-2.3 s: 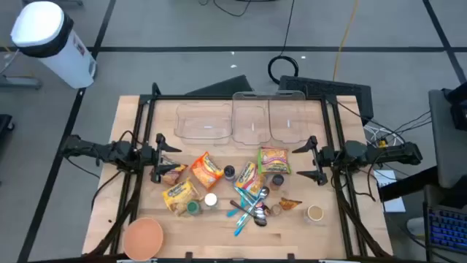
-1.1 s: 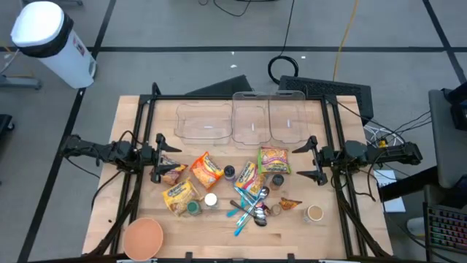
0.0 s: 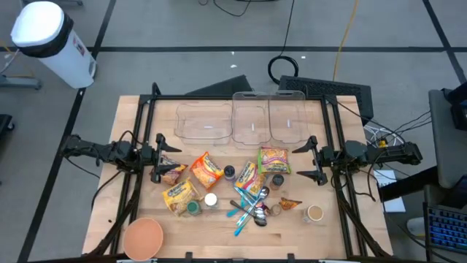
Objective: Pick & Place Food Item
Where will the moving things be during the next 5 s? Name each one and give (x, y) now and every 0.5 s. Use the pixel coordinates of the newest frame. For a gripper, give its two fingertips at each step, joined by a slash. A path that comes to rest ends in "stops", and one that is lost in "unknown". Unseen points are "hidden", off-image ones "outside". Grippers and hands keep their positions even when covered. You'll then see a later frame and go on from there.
robot's right gripper: (293, 174)/(290, 155) (293, 174)/(290, 155) (293, 174)/(290, 155) (296, 171)/(291, 153) (301, 150)/(297, 137) (299, 141)/(299, 130) (278, 161)/(283, 144) (275, 168)/(279, 151) (279, 169)/(282, 156) (280, 166)/(281, 160) (280, 160)/(281, 157)

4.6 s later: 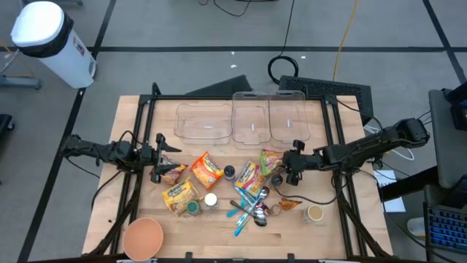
green and pink ramen packet: (274, 161) (274, 157) (280, 132) (286, 107) (285, 106) (283, 112) stops
robot's right gripper: (279, 165)/(281, 160) (281, 159)/(281, 155) (283, 139)/(285, 135) (292, 109)/(294, 108) (289, 109)/(291, 108) (285, 111)/(289, 109) (280, 112)/(290, 104) (269, 149)/(270, 135) (252, 177)/(252, 163) (252, 183)/(252, 171) (253, 181)/(253, 173)

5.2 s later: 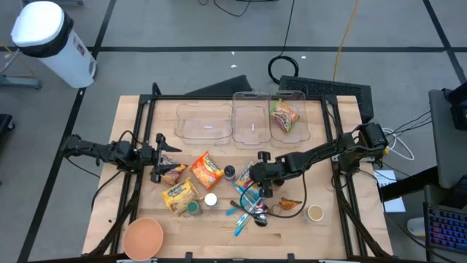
blue and yellow ramen packet: (251, 179) (251, 179) (251, 178) (251, 179) (251, 180) (255, 167) (266, 136) (282, 121) (282, 127) stops
robot's right gripper: (253, 179)/(253, 174) (253, 174)/(253, 172) (254, 181)/(253, 172) (254, 184)/(254, 174) (254, 179)/(254, 178) (255, 172)/(255, 172) (277, 127)/(277, 127) (286, 120)/(286, 120) (287, 126)/(288, 125) (280, 124)/(287, 116) (289, 170)/(282, 157)

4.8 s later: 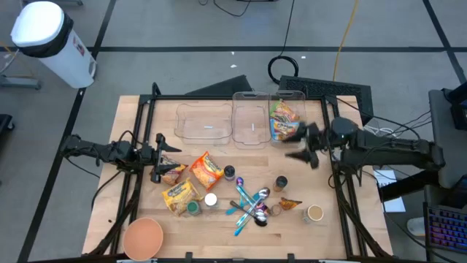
dark red ramen packet: (171, 171) (171, 171) (171, 171) (171, 171) (170, 171) (169, 171) (173, 162) (194, 141) (229, 120) (250, 107) (251, 107)
robot's left gripper: (182, 152)/(181, 165) (178, 147)/(176, 161) (182, 145)/(181, 158) (173, 159)/(176, 170) (166, 161)/(172, 171) (168, 166)/(170, 170) (171, 159)/(171, 159) (192, 133)/(193, 134) (235, 116)/(235, 116) (249, 110)/(250, 111) (249, 110)/(249, 110)
robot's right gripper: (285, 156)/(281, 143) (295, 176)/(287, 162) (293, 173)/(286, 159) (285, 167)/(281, 153) (284, 165)/(280, 151) (284, 165)/(280, 151) (284, 165)/(280, 151) (284, 165)/(280, 151) (278, 135)/(283, 123) (268, 122)/(272, 112) (255, 115)/(261, 104)

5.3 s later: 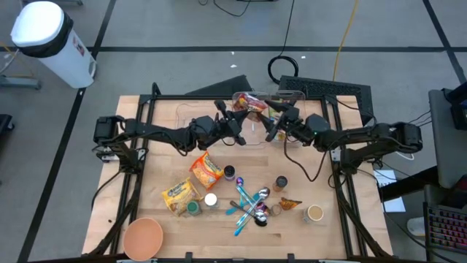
dark red ramen packet: (251, 107) (252, 107) (254, 108) (270, 103) (287, 100) (284, 105) (285, 107) stops
robot's left gripper: (249, 110)/(250, 110) (249, 109)/(250, 110) (247, 110)/(250, 114) (223, 98)/(233, 112) (215, 96)/(224, 109) (215, 97)/(224, 110) (215, 97)/(224, 110) (215, 100)/(225, 113) (210, 143)/(213, 157) (200, 156)/(204, 169) (200, 162)/(203, 172)
robot's right gripper: (257, 111)/(265, 101) (259, 108)/(263, 102) (260, 107)/(261, 106) (278, 92)/(278, 92) (288, 91)/(288, 91) (290, 96)/(291, 96) (295, 97)/(304, 90) (283, 105)/(292, 95) (271, 145)/(273, 132) stops

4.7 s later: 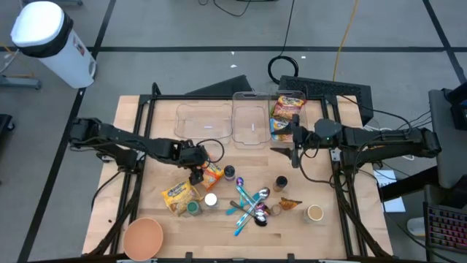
orange ramen packet: (207, 171) (208, 172) (204, 171) (208, 147) (224, 128) (239, 113) (238, 110) (241, 111) (255, 109) (276, 113) (284, 123)
robot's left gripper: (199, 159)/(203, 172) (201, 164)/(202, 171) (198, 164)/(198, 164) (201, 142)/(201, 143) (217, 114)/(217, 115) (231, 107)/(232, 108) (230, 106)/(231, 106) (230, 106)/(231, 107) (226, 103)/(235, 117) (226, 107)/(236, 124) (226, 106)/(236, 123)
robot's right gripper: (270, 147)/(271, 134) (270, 147)/(271, 134) (270, 148)/(271, 134) (270, 148)/(271, 134) (267, 142)/(270, 129) (250, 124)/(254, 114) (250, 118)/(253, 109) (251, 115)/(251, 114) (263, 107)/(263, 107) (289, 108)/(289, 108) (292, 119)/(292, 119)

